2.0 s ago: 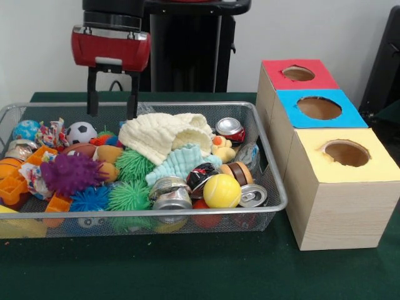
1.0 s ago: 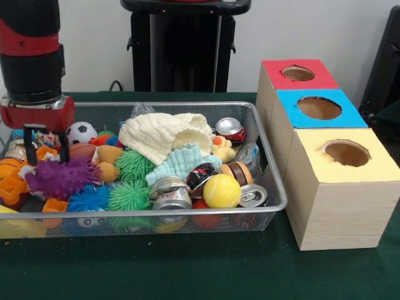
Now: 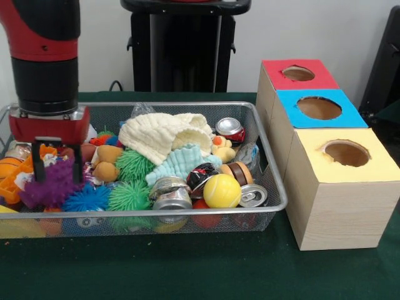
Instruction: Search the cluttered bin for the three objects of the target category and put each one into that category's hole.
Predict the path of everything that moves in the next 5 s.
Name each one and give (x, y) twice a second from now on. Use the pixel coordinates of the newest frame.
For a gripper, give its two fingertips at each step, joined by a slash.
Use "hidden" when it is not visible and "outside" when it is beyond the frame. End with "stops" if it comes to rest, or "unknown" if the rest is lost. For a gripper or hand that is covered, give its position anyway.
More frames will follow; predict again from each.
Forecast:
gripper: (69, 183)/(41, 183) (98, 178)/(69, 178) (97, 147)/(69, 146) (91, 101)/(63, 98) (94, 95)/(67, 91) (130, 104)/(105, 101) (152, 113)/(129, 111) (163, 119)/(141, 118) (182, 126)/(161, 125) (196, 133)/(175, 131) (194, 143)/(173, 140)

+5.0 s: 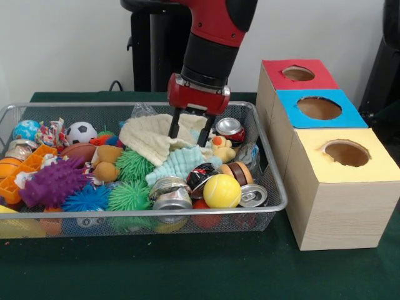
gripper: (194, 144)/(173, 141) (197, 146)/(175, 141) (198, 136)/(177, 130) (195, 134)/(172, 127) (198, 140)/(174, 133) (206, 146)/(183, 138) (210, 148)/(186, 140) (223, 148)/(199, 141) (240, 151)/(216, 144) (241, 168)/(217, 162) (247, 174)/(223, 170)

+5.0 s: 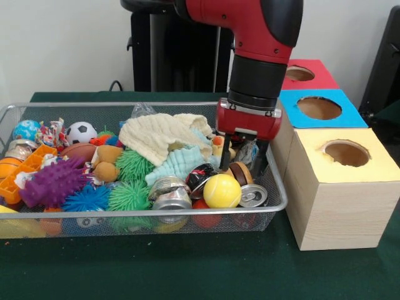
toy hamburger: (238, 175) (236, 175) (236, 175) (234, 173) (231, 166) (230, 162) (229, 159) (228, 160) (226, 164) (226, 165) (223, 165)
gripper: (248, 174)/(225, 170) (259, 170)/(236, 167) (259, 176)/(236, 171) (258, 182)/(235, 177) (253, 183)/(231, 178) (250, 178)/(229, 172) (252, 171)/(230, 165) (251, 159)/(229, 154) (248, 143)/(227, 137) (248, 144)/(227, 139) (247, 153)/(227, 148)

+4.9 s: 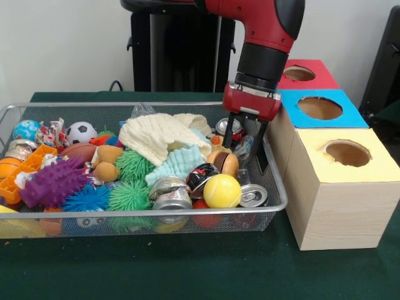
crushed clear plastic bottle: (243, 152) (242, 152) (241, 151) (240, 149) (239, 146) stops
gripper: (248, 151)/(227, 146) (245, 160)/(224, 155) (242, 164)/(222, 158) (241, 163)/(221, 158) (238, 159)/(218, 154) (245, 134)/(225, 130) (246, 117)/(226, 114) (240, 116)/(220, 113) (235, 124)/(215, 120) (238, 130)/(219, 127) (239, 131)/(220, 127)

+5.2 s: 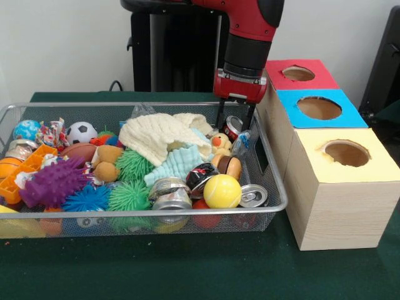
gripper: (239, 131)/(220, 127) (241, 129)/(221, 126) (245, 122)/(226, 119) (249, 119)/(228, 116) (246, 123)/(225, 120) (246, 132)/(225, 128) (250, 141)/(228, 138) (247, 146)/(226, 143) (241, 154)/(221, 150) (238, 155)/(227, 153) (236, 155)/(229, 154)

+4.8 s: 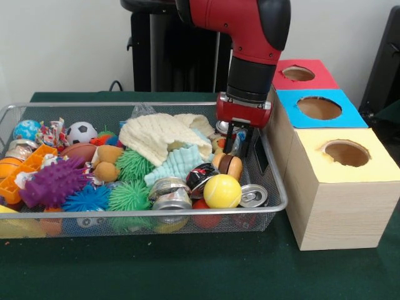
yellow plush duck: (223, 150) (223, 148) (226, 136) (221, 124) (222, 109) (232, 94) (233, 90) (231, 87) (235, 83) (243, 74) (247, 69)
crushed clear plastic bottle: (238, 144) (239, 143) (243, 133) (239, 121) (241, 106) (252, 92) (254, 87) (253, 84) (257, 80) (266, 70) (272, 64)
gripper: (236, 155)/(229, 154) (237, 154)/(230, 153) (241, 137)/(234, 136) (237, 127)/(229, 125) (239, 112)/(231, 110) (250, 96)/(242, 94) (251, 92)/(243, 90) (250, 90)/(241, 88) (253, 87)/(244, 85) (265, 77)/(255, 75) (268, 71)/(259, 68)

